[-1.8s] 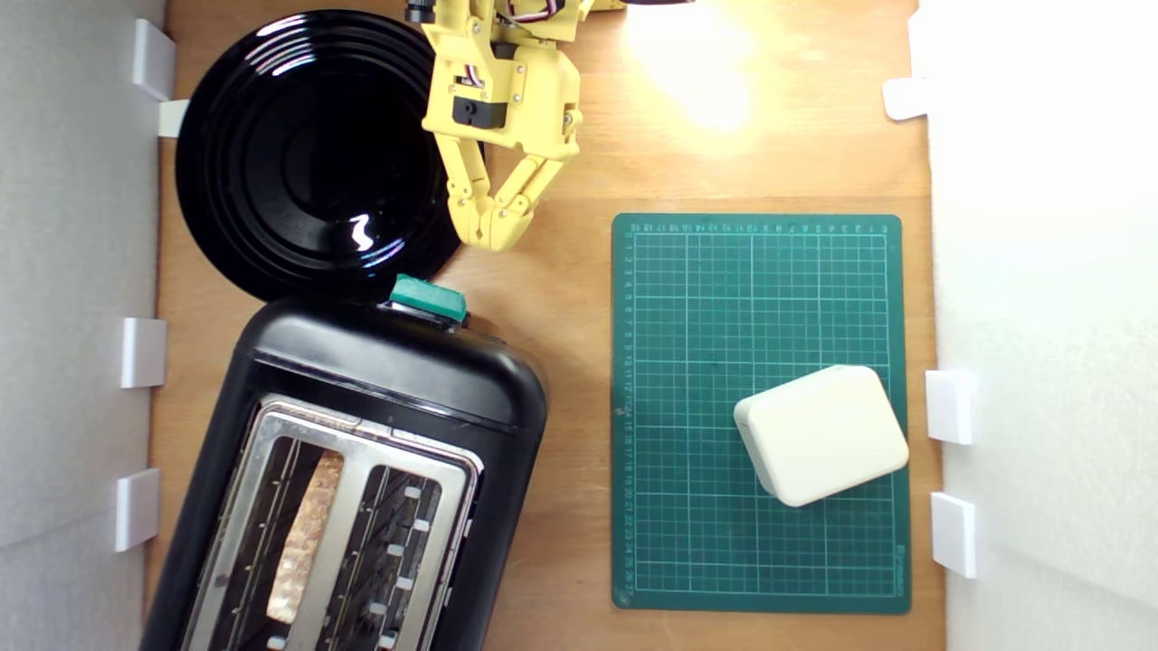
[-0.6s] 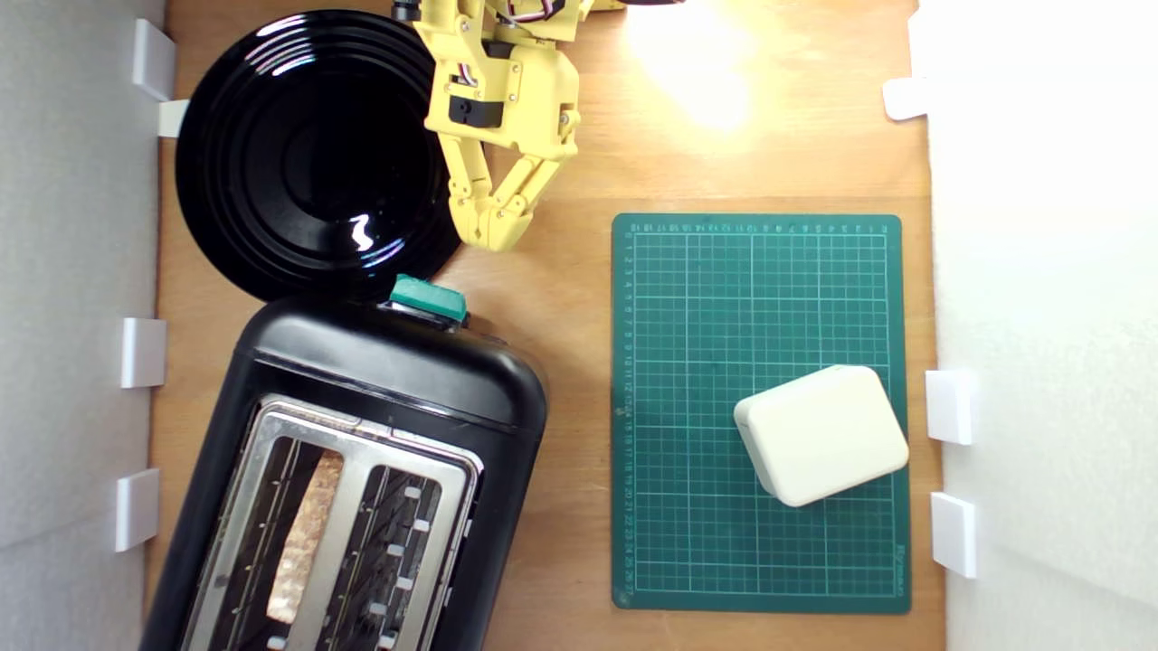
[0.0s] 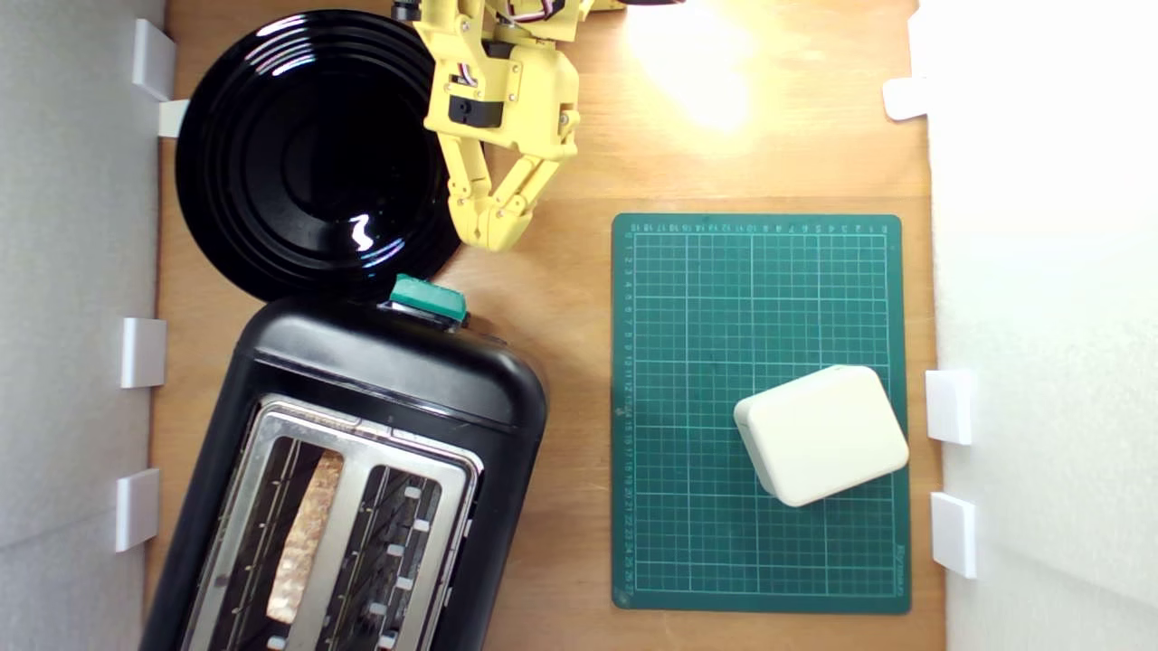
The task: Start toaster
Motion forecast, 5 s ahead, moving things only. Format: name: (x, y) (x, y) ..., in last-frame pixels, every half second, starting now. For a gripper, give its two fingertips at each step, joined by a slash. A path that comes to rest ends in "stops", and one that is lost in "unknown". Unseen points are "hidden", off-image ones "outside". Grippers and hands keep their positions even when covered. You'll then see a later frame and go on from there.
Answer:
bread slice: (306, 537) (306, 537) (306, 537) (306, 537) (306, 537) (306, 537) (307, 536) (309, 534) (311, 532) (319, 527) (326, 520)
yellow gripper: (478, 244)/(490, 248) (453, 248)/(465, 251) (424, 259)/(437, 263) (398, 280)/(410, 283) (392, 292)/(405, 296) (403, 299)/(415, 302) (415, 304)/(428, 307) stops

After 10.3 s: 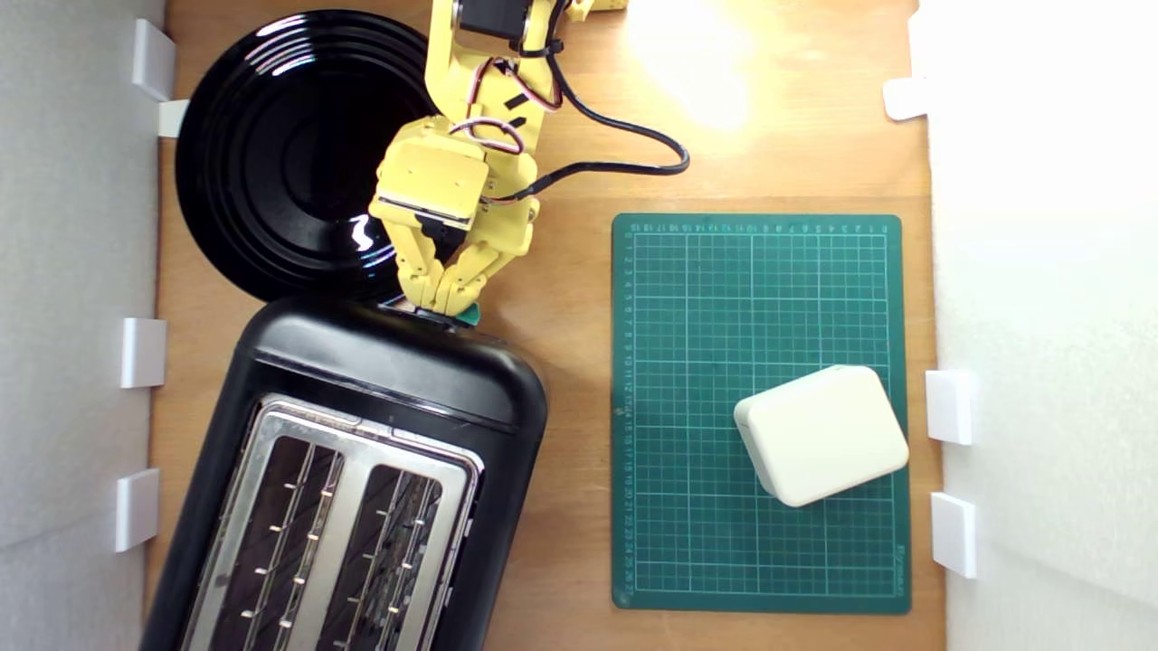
yellow gripper: (432, 311)/(445, 313) (431, 316)/(443, 318) (433, 314)/(445, 315) (440, 297)/(452, 300) (446, 271)/(458, 274) (448, 255)/(461, 259) (452, 238)/(464, 242) (463, 222)/(474, 227) (489, 215)/(500, 219) (510, 216)/(521, 219) (512, 217)/(523, 219)

